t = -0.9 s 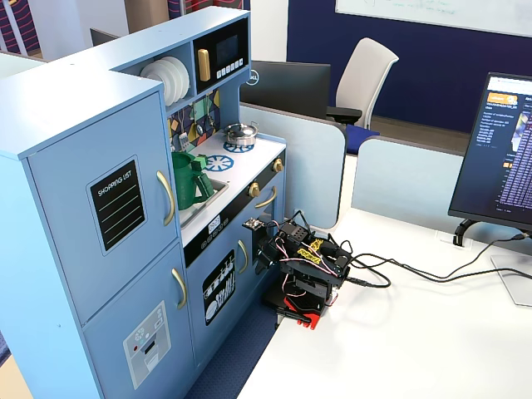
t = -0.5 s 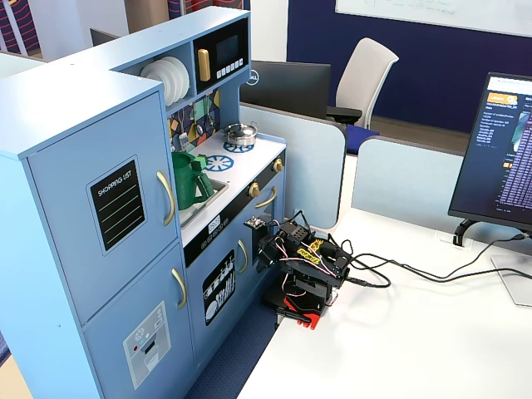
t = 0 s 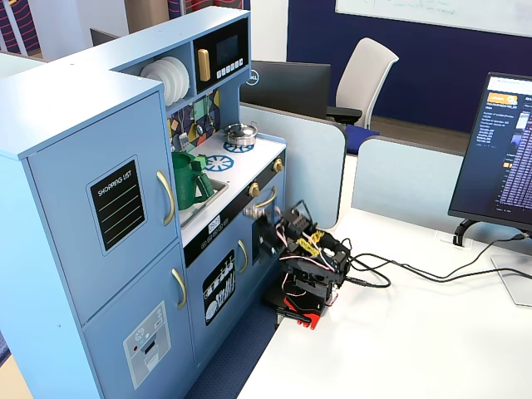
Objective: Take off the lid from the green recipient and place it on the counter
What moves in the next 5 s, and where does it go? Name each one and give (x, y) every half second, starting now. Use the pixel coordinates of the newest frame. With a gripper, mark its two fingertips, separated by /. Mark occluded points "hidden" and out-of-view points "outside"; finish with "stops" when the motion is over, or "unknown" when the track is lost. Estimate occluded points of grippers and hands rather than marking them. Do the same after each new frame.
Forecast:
green lid with block handle: (185, 160) (185, 160) (185, 160) (184, 160) (184, 160) (184, 160) (183, 160) (183, 156) (190, 146) (224, 131) (226, 150)
black robot gripper: (260, 265)/(256, 260) (221, 191)/(232, 180) (207, 183)/(225, 164) (198, 174)/(214, 157) (193, 173)/(208, 156) (187, 171)/(201, 155) (187, 167)/(198, 154) (188, 161)/(199, 151) (198, 150)/(209, 140) (232, 137)/(243, 131) (233, 152)/(245, 147)

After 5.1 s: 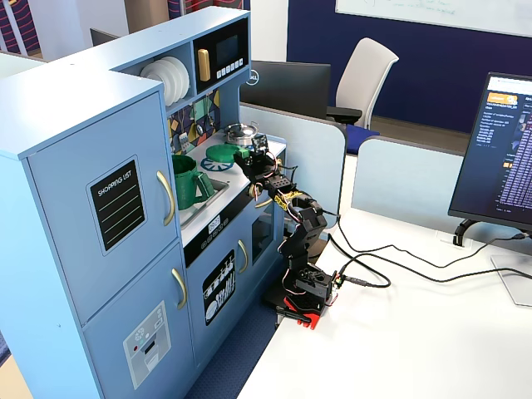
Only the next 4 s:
green lid with block handle: (226, 154) (229, 164) stops
black robot gripper: (234, 155)/(246, 150) (235, 165)/(249, 160) (231, 167)/(249, 161) (230, 162)/(250, 155) (238, 173)/(252, 167) (252, 223)/(252, 216) (253, 264)/(250, 257) (258, 277)/(255, 269) (256, 275)/(254, 267)

